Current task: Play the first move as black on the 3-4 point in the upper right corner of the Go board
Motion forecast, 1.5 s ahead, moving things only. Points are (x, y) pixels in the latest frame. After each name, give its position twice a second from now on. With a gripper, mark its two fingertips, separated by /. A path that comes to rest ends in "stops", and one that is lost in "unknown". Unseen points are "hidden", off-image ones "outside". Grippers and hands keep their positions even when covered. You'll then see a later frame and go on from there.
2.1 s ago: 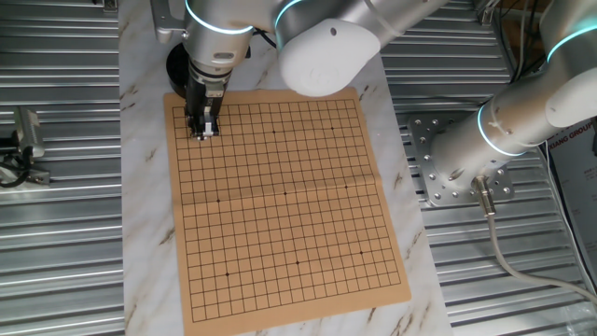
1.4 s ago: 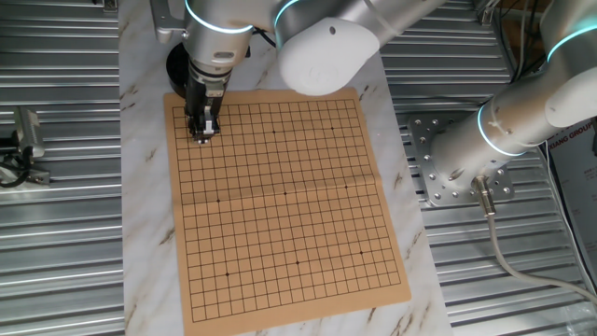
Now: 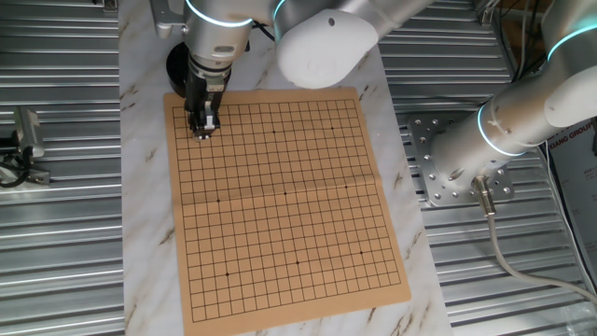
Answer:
gripper: (196, 138)/(194, 130) (196, 138)/(194, 130) (198, 138)/(196, 130) (210, 128)/(208, 119)

